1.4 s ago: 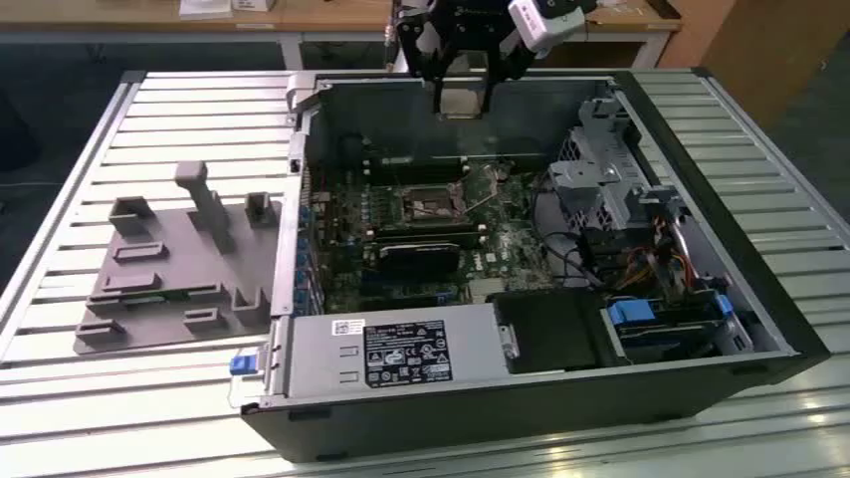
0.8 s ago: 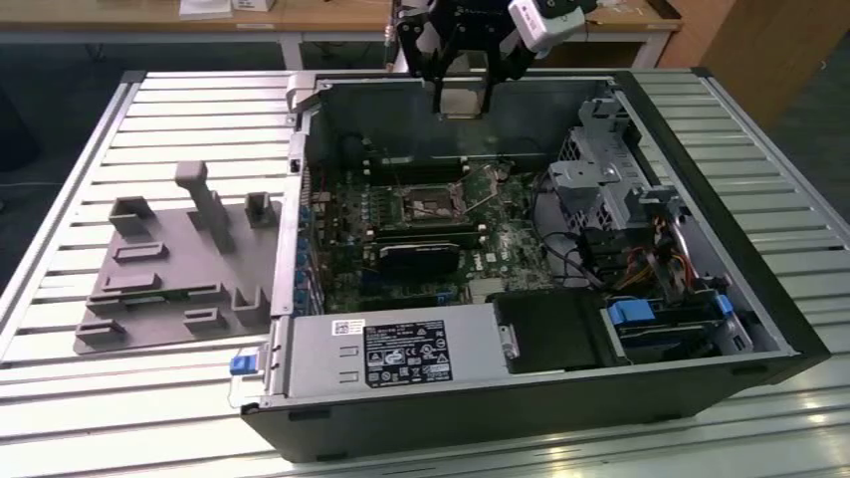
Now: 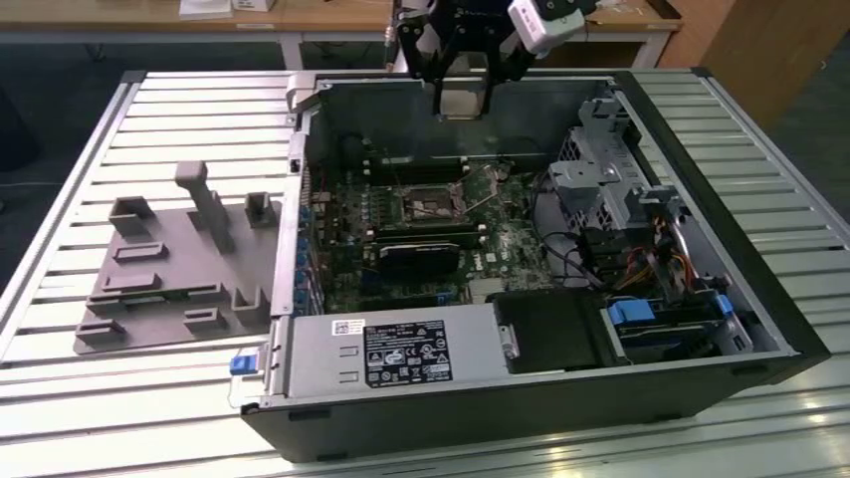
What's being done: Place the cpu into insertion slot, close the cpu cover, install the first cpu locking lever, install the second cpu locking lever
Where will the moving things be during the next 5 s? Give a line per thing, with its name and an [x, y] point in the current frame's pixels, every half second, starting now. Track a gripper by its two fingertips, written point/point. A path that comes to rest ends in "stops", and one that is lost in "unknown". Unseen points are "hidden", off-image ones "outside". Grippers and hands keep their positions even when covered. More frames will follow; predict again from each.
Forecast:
square silver CPU: [460, 104] [458, 108] [457, 113] [455, 118] [454, 122] [452, 126] [451, 129] [449, 134] [448, 138] [447, 141] [445, 145]
gripper: [479, 115]/[439, 115] [479, 119]/[439, 119] [478, 124]/[439, 125] [475, 129]/[437, 130] [473, 132]/[435, 133] [471, 136]/[433, 137] [469, 138]/[431, 140] [468, 142]/[430, 144] [466, 147]/[429, 148] [465, 150]/[428, 151] [463, 153]/[427, 155]

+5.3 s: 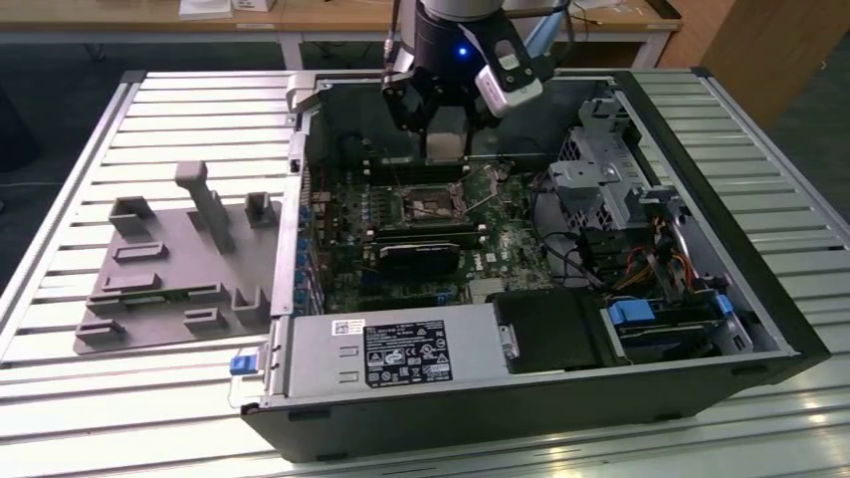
square silver CPU: [445, 147] [444, 152] [443, 156] [442, 159] [441, 163] [441, 166] [440, 171] [440, 175] [440, 179] stops
gripper: [463, 155]/[426, 157] [462, 159]/[425, 160] [461, 162]/[425, 163] [460, 165]/[425, 166] [459, 168]/[424, 170] [458, 173]/[424, 175] [457, 178]/[423, 180] [456, 184]/[422, 185] [457, 187]/[423, 187] stops

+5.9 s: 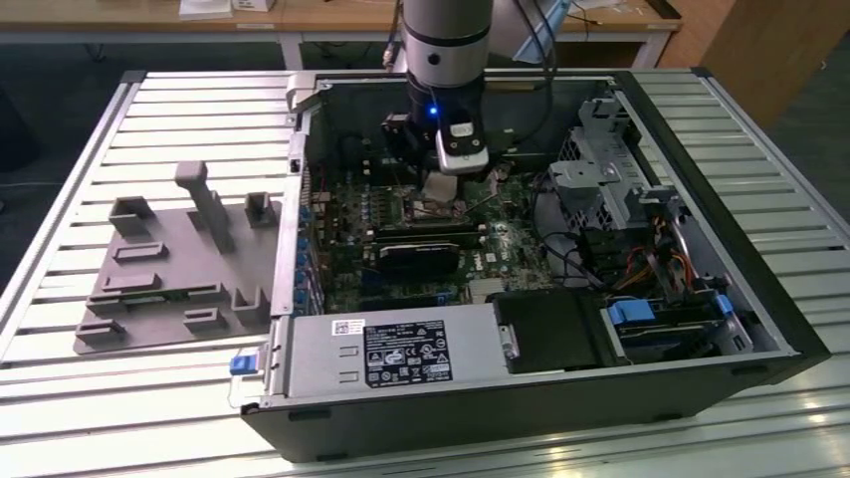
gripper: [458, 198]/[426, 190] [458, 201]/[427, 190] [455, 202]/[425, 190] [453, 204]/[424, 191] [453, 206]/[425, 192] stops

